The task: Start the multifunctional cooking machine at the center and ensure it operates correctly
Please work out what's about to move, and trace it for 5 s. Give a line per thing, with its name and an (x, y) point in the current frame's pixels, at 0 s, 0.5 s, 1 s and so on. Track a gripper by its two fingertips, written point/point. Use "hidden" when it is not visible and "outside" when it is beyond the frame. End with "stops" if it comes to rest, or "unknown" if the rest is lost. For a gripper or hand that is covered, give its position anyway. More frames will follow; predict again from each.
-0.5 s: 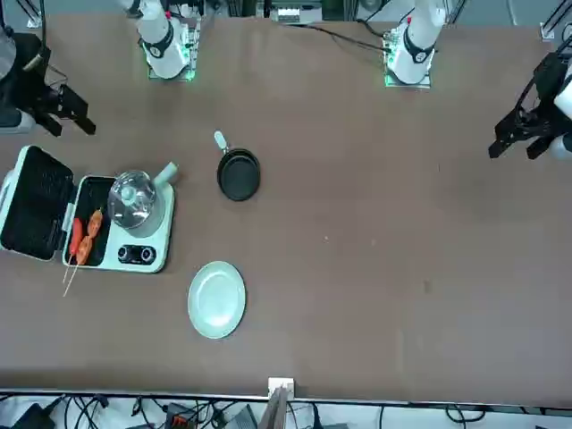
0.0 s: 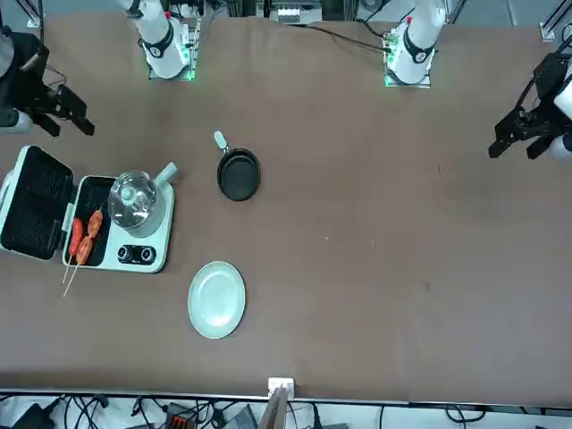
left gripper: (91, 132)/(56, 134) (105, 169)/(80, 175) (119, 206)/(104, 217) (133, 243)/(128, 258) (141, 243)/(147, 261) (146, 240)/(151, 265) (147, 240)/(153, 267) stops

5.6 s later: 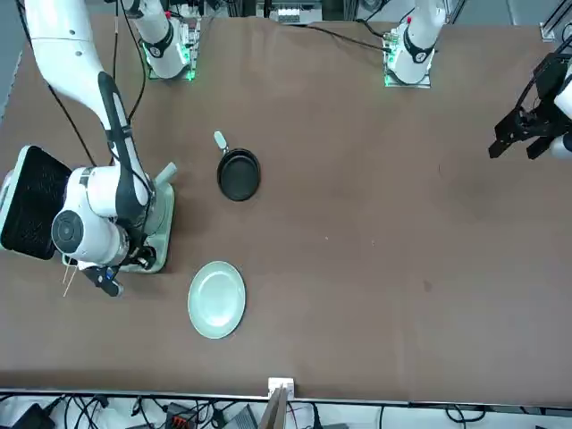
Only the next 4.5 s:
left gripper: (147, 248)/(149, 262) (146, 249)/(151, 260) (144, 251)/(153, 258) (143, 252)/(154, 255) (139, 249)/(155, 254) (127, 246)/(145, 254) (85, 240)/(100, 238) (67, 212)/(65, 211) (74, 171)/(49, 177) (74, 143)/(40, 144)

